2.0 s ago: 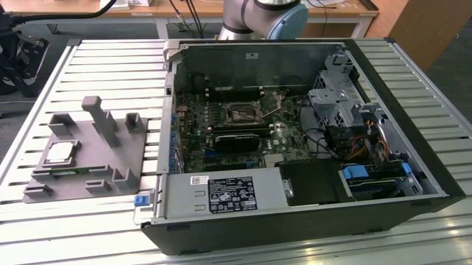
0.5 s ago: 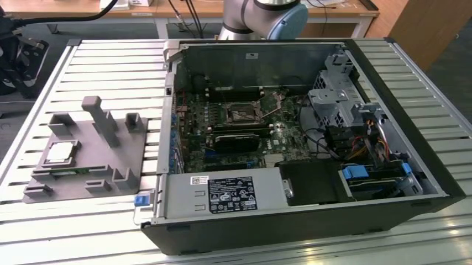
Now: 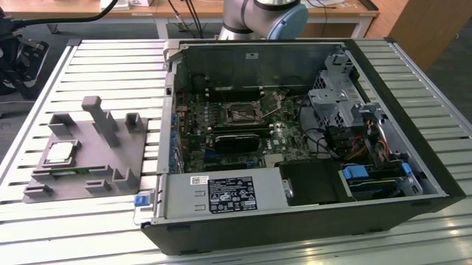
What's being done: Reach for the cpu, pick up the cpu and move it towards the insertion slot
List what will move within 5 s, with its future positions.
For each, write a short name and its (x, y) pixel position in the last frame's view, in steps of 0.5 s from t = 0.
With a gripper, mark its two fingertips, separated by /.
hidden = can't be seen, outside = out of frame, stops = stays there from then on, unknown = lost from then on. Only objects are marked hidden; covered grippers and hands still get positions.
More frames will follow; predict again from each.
robot gripper: (1, 95)/(31, 97) (1, 95)/(31, 98) (1, 96)/(31, 99) (1, 97)/(31, 100) (1, 97)/(31, 101) (1, 98)/(31, 102) (0, 99)/(30, 103) (0, 101)/(29, 105) (0, 104)/(28, 107) (0, 107)/(27, 110) (0, 110)/(25, 112)

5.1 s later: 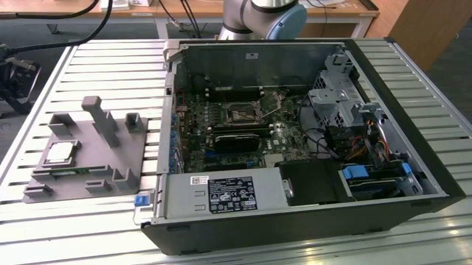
robot gripper: (0, 110)/(25, 113) (0, 114)/(32, 115) (1, 118)/(40, 117) (4, 120)/(48, 119) (5, 123)/(53, 121) (5, 126)/(55, 124) (8, 130)/(58, 128) (10, 133)/(59, 131) (13, 137)/(62, 135) (16, 140)/(64, 138) (19, 143)/(66, 140)

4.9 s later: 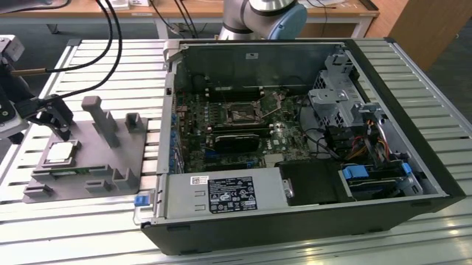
robot gripper: (18, 142)/(66, 140) (21, 145)/(68, 143) (24, 147)/(70, 145) (26, 149)/(72, 147) (29, 151)/(74, 148) (31, 153)/(76, 150) (34, 154)/(76, 151) (37, 155)/(77, 153) (40, 156)/(77, 154) (43, 156)/(75, 155) (44, 156)/(74, 155)

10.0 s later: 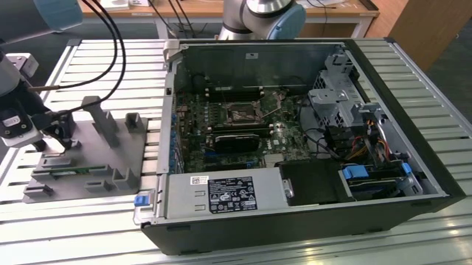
silver square CPU: (54, 145) (53, 144) (52, 144) (51, 143) (50, 142) (49, 141) (47, 139) (45, 137) (43, 135) (41, 134) (39, 132)
robot gripper: (41, 149)/(68, 148) (40, 149)/(67, 147) (39, 148)/(66, 147) (38, 148)/(65, 146) (37, 147)/(64, 145) (35, 145)/(63, 144) (34, 143)/(61, 142) (32, 142)/(59, 140) (29, 140)/(58, 138) (28, 138)/(56, 136) (26, 136)/(54, 134)

